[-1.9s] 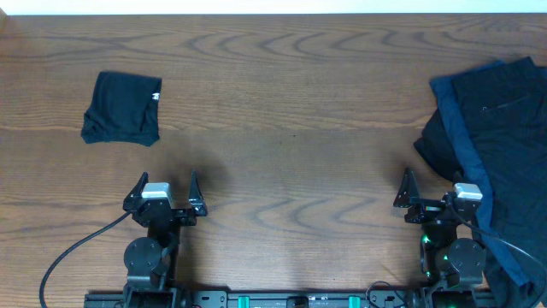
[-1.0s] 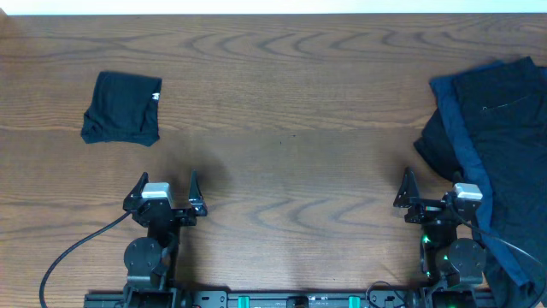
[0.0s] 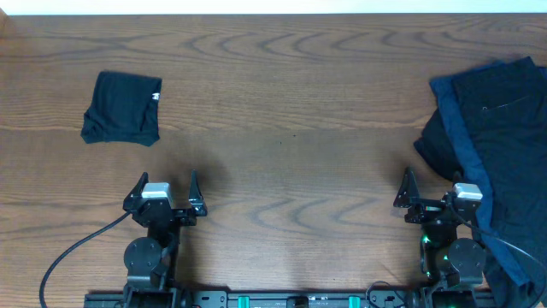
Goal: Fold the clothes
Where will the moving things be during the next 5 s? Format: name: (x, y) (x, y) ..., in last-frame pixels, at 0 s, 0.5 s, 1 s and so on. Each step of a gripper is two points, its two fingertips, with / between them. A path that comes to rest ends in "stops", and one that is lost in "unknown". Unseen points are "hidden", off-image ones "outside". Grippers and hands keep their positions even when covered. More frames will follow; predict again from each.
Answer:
robot's right gripper: (409, 168)/(454, 172) (409, 168)/(454, 172) (409, 168)/(454, 172) (409, 167)/(455, 172) (451, 140)/(508, 147) (468, 49)/(528, 61) (469, 74)/(511, 73) (455, 102)/(486, 97) (456, 98)/(485, 94) (454, 100)/(480, 96) (465, 97)/(474, 95)

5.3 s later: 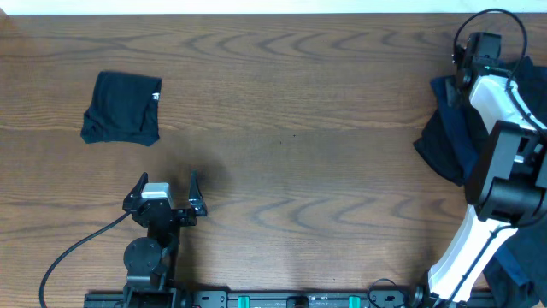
black shorts: (511, 154) (521, 154) (459, 148) (363, 133) (331, 139) stops
robot's right gripper: (474, 91)/(474, 91) (493, 65)/(493, 65) (363, 51)/(363, 51) (245, 120)/(246, 120) (233, 131)/(243, 121) (301, 106)/(319, 96) (386, 113)/(409, 112) (445, 100)/(464, 109) (421, 101)/(434, 110) (418, 102)/(427, 111) (409, 104)/(417, 112)

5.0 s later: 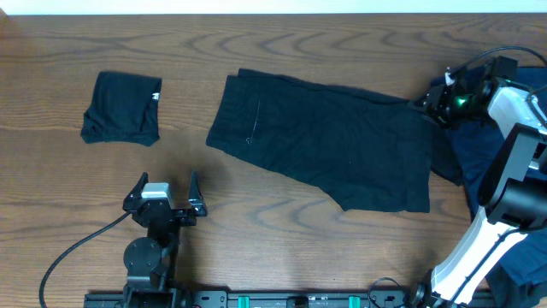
robot's left gripper: (147, 175)/(192, 172) (165, 177)/(207, 178) (174, 108)/(217, 112) (198, 79)/(234, 82) (221, 95)/(247, 97) (214, 107)/(236, 108) (201, 112)/(223, 108) (219, 101)/(220, 101) (229, 120)/(229, 120) (226, 129)/(226, 129) (220, 142)/(221, 142)
robot's right gripper: (409, 104)/(417, 112) (406, 106)/(413, 112) (406, 107)/(414, 113) (407, 107)/(416, 114) (407, 107)/(416, 114) (397, 109)/(407, 115) (388, 106)/(399, 112) (388, 106)/(400, 112) (389, 107)/(401, 113) (385, 107)/(397, 113) (371, 105)/(385, 110)

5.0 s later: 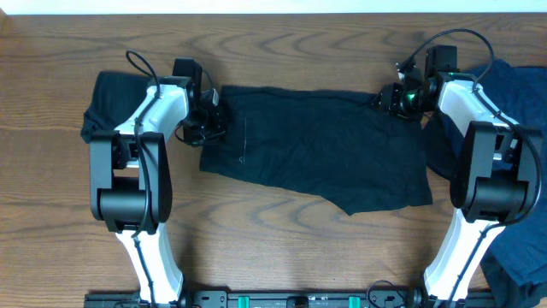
black shorts: (321, 145) (320, 145) (320, 145) (320, 145) (320, 145) (320, 145) (321, 145) (323, 145) (322, 143) (311, 121) (302, 103)
robot's left gripper: (220, 142)/(221, 142) (195, 102)/(220, 98) (200, 108)/(223, 107) (207, 105)/(221, 105) (218, 107)/(220, 107) (217, 106)/(218, 106) (209, 113)/(210, 113) (208, 150)/(209, 150) (214, 173)/(214, 173) (207, 154)/(207, 154) (203, 139)/(204, 139)
robot's right gripper: (371, 105)/(385, 110) (371, 104)/(385, 109) (372, 105)/(386, 110) (372, 105)/(386, 111) (375, 107)/(386, 111) (378, 108)/(378, 108) (385, 126)/(385, 126) (398, 163)/(398, 163) (399, 175)/(399, 175) (384, 134)/(384, 134) (376, 117)/(376, 117)

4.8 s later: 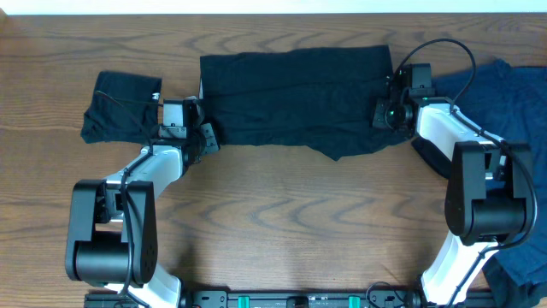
black shorts: (303, 101) (300, 105) (294, 124) (293, 136) (293, 146) stops
robot's left gripper: (205, 137)/(205, 137) (194, 131)/(195, 131) (187, 183)/(188, 183) (187, 207)/(188, 207) (180, 224)/(199, 217) (178, 202)/(201, 193) (177, 209)/(204, 200) (177, 207)/(205, 197) (177, 207)/(206, 197) (177, 211)/(206, 201) (194, 208)/(197, 207)
robot's right gripper: (377, 118)/(377, 118) (377, 129)/(377, 129) (387, 160)/(387, 160) (385, 202)/(386, 202) (369, 213)/(408, 228) (370, 179)/(408, 191) (392, 178)/(414, 184) (382, 196)/(399, 201) (383, 198)/(395, 201) (391, 201)/(392, 201) (391, 203)/(391, 203)

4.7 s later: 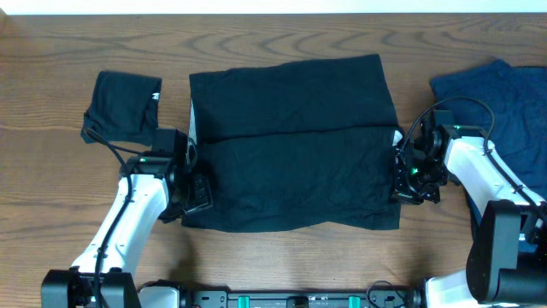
black shorts: (293, 146) (295, 150) (296, 153) (295, 159) (294, 159) (294, 159) (294, 159) (292, 157) (289, 151) stops
robot's left gripper: (180, 212)/(206, 203) (199, 215)/(200, 214) (195, 221)/(196, 221) (180, 229)/(207, 219) (184, 149)/(198, 144) (199, 127)/(211, 123) (204, 120)/(216, 116) (203, 100)/(214, 98) (192, 99)/(204, 96) (175, 112)/(191, 107) (185, 139)/(201, 133)
robot's right gripper: (391, 201)/(392, 201) (390, 212)/(390, 212) (398, 217)/(398, 217) (389, 227)/(405, 234) (401, 143)/(408, 145) (385, 113)/(399, 116) (370, 120)/(383, 121) (366, 114)/(381, 114) (361, 109)/(381, 108) (362, 113)/(383, 113) (362, 114)/(383, 113)

